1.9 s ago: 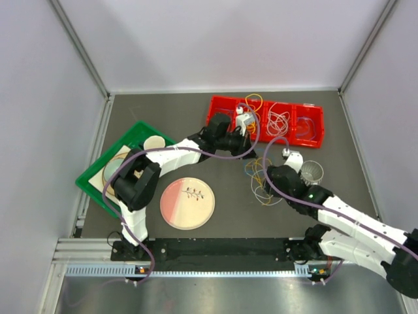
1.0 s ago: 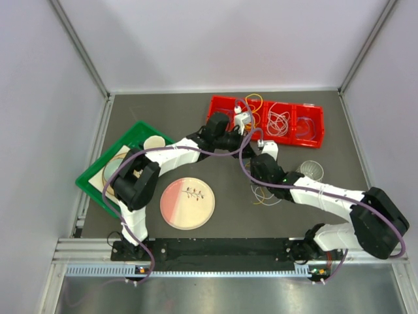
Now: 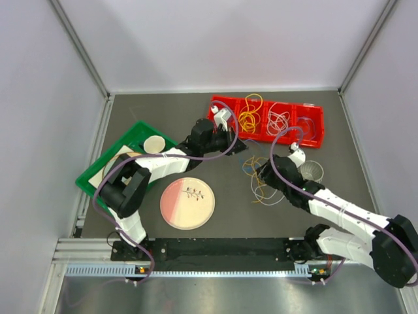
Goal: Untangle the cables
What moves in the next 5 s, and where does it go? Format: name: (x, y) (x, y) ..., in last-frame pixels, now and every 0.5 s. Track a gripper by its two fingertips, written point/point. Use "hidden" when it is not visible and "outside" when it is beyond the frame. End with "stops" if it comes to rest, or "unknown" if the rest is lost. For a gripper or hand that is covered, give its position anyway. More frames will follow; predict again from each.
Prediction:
blue cable: (253, 158) (252, 156) (251, 155) (237, 141) (223, 126) (198, 119) (205, 108) (215, 95) (221, 101) (224, 108) (222, 116)
yellow cable: (258, 176) (257, 174) (257, 172) (260, 165) (279, 167) (301, 190) (292, 185) (291, 181) (289, 181) stops
robot's left gripper: (248, 147)/(248, 147) (250, 144)/(250, 144) (250, 144)/(250, 144) (238, 130)/(238, 130) (201, 106)/(201, 106) (180, 106)/(180, 106) (188, 88)/(188, 88) (204, 75)/(204, 75) (213, 75)/(213, 75) (216, 93)/(216, 93) (211, 109)/(218, 105)
robot's right gripper: (258, 169)/(267, 175) (252, 173)/(259, 180) (251, 171)/(255, 175) (257, 172)/(257, 172) (292, 178)/(292, 178) (312, 180)/(312, 180) (300, 181)/(300, 181) (294, 181)/(294, 181) (294, 182)/(294, 182) stops

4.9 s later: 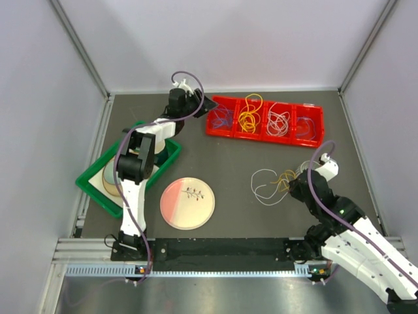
yellow cable: (287, 180) (286, 179) (277, 178) (253, 151) (246, 125) (253, 115) (252, 114) (247, 112) (244, 112) (243, 115) (242, 118)
robot's left gripper: (212, 107)/(217, 104) (210, 101)/(222, 99) (204, 111)/(217, 111) (189, 129)/(204, 128) (181, 130)/(196, 128) (178, 132)/(193, 131) (177, 131)/(192, 130) (177, 133)/(191, 132) stops
robot's right gripper: (291, 182)/(291, 182) (288, 181)/(288, 181) (277, 175)/(277, 175) (255, 143)/(255, 143) (260, 95)/(260, 95) (259, 88)/(259, 88) (260, 76)/(260, 76) (256, 91)/(256, 91) (252, 111)/(252, 111) (251, 116)/(255, 118) (238, 102)/(250, 105)

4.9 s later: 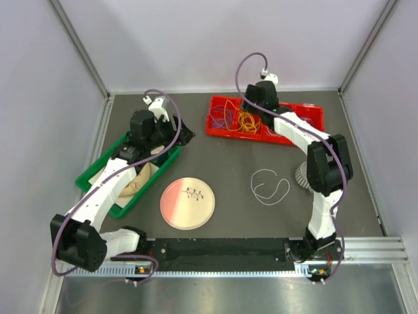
robot's right gripper: (241, 103)/(253, 106) (227, 104)/(238, 103) (245, 109)/(245, 109) (266, 108)/(266, 108) (260, 112)/(260, 112) (254, 116)/(254, 116) (254, 108)/(258, 109) (239, 108)/(248, 108) (242, 119)/(250, 119) (245, 123)/(246, 123) (257, 111)/(257, 111)

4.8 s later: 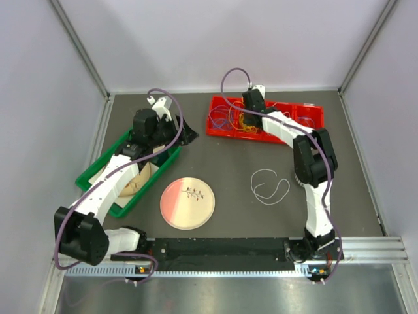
robot's right gripper: (250, 120)/(250, 120) (262, 109)/(262, 109) (267, 108)/(267, 108) (261, 114)/(261, 114) (256, 115)/(260, 115) (246, 107)/(260, 107) (234, 106)/(248, 105) (236, 110)/(247, 109) (237, 111)/(247, 110) (239, 111)/(244, 111) (241, 111)/(241, 111)

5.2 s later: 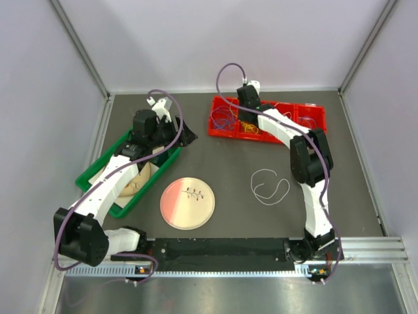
robot's right gripper: (243, 116)/(243, 116) (248, 122)/(253, 122) (240, 118)/(247, 118) (240, 125)/(246, 122) (240, 125)/(246, 121) (243, 124)/(244, 123) (247, 119)/(247, 119) (273, 109)/(273, 109) (264, 116)/(264, 116) (248, 115)/(248, 115) (250, 122)/(250, 122)

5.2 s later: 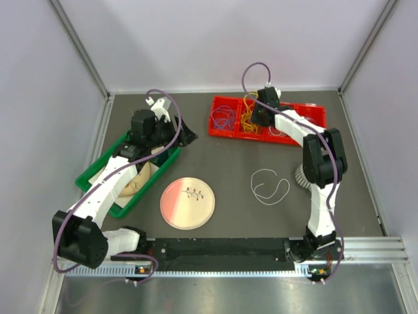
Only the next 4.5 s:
robot's right gripper: (250, 121)/(255, 123) (254, 99)/(264, 102) (262, 158)/(276, 161) (266, 115)/(281, 119) (253, 98)/(267, 100) (251, 94)/(264, 95) (250, 96)/(260, 96) (250, 96)/(259, 96) (252, 97)/(257, 97) (256, 97)/(256, 97)

